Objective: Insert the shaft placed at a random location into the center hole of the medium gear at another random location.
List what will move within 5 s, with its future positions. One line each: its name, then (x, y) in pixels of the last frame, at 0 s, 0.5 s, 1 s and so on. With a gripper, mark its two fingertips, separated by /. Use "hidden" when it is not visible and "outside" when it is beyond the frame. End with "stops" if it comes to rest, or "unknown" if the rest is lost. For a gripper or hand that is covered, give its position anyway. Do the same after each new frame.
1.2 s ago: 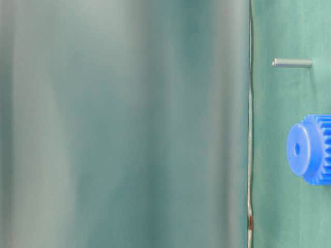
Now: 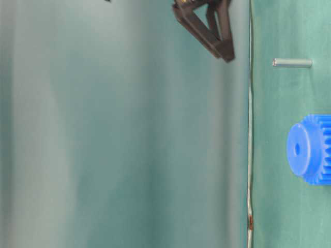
silver metal shaft: (292, 63) (292, 63) (292, 63) (292, 63) (282, 63) (242, 63) (244, 70) (250, 110) (256, 148) (265, 149) (273, 151)
black robot gripper: (230, 60)/(220, 56) (266, 68)/(252, 62) (283, 74)/(267, 67) (277, 70)/(274, 68) (267, 71)/(264, 68) (227, 72)/(225, 69) (228, 78)/(226, 75) (231, 118)/(229, 114) (237, 157)/(235, 153) (245, 160)/(243, 156) (253, 164)/(250, 160)

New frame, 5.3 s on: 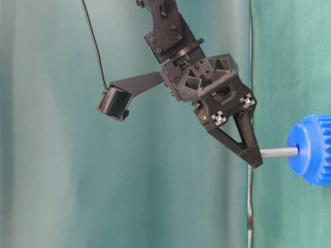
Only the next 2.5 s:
silver metal shaft: (278, 152) (262, 152) (277, 150) (291, 150) (309, 149) (312, 148)
black robot gripper: (258, 166)/(255, 162) (241, 163)/(239, 160) (257, 162)/(255, 158) (272, 162)/(269, 158) (290, 160)/(287, 156) (293, 160)/(290, 156)

